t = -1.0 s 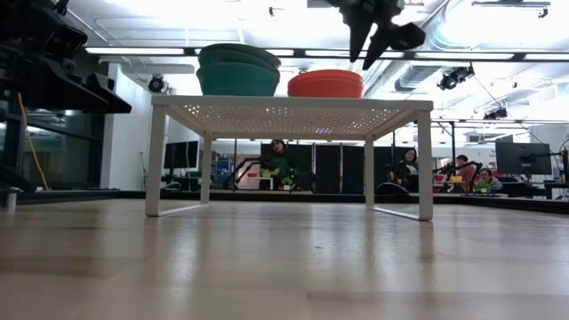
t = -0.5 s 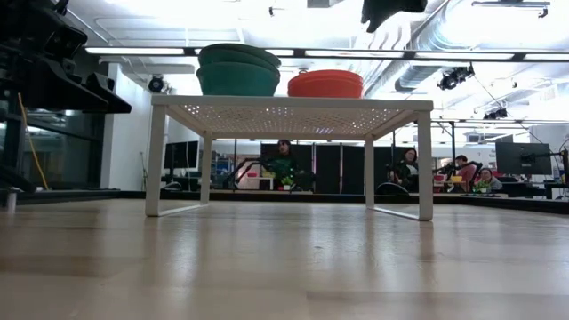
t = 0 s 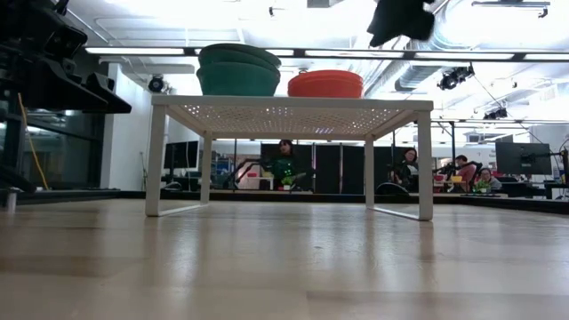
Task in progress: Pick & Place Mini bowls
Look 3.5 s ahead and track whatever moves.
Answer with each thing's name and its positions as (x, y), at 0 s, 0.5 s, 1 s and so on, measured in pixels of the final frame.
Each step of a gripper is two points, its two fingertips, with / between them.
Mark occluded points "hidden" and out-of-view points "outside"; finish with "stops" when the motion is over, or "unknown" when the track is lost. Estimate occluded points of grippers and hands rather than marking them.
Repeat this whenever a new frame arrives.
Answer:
robot's right gripper: (369, 33)/(371, 44) (412, 23)/(409, 41) (453, 44)/(445, 61) (475, 30)/(462, 46) (465, 48)/(455, 62) stops

